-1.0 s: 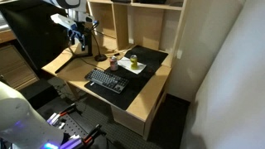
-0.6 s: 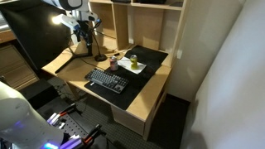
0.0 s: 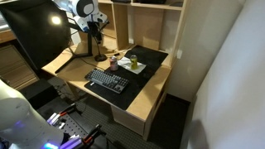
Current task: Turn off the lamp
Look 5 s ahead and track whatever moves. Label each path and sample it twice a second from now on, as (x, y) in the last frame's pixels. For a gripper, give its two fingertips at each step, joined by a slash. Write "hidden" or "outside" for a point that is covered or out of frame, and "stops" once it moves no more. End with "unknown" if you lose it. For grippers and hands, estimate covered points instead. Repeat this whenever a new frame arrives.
gripper: (99, 43)/(94, 37) (104, 45)/(98, 39) (109, 48)/(104, 43) (111, 49)/(106, 43) (111, 51)/(106, 45) (112, 52)/(107, 47) (115, 52)/(111, 47) (113, 53)/(110, 47) (116, 54)/(113, 48) stops

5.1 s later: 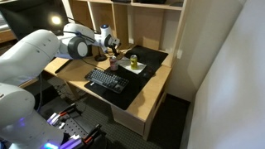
gripper: (116, 56)/(113, 50) (116, 56)/(113, 52) (115, 55)/(114, 52) (116, 55)/(114, 52) (117, 55)/(115, 53) (117, 54)/(116, 53) (116, 54)/(116, 53) (117, 55)/(115, 52) (119, 56)/(116, 51) (118, 55)/(117, 53) (118, 55)/(117, 54)

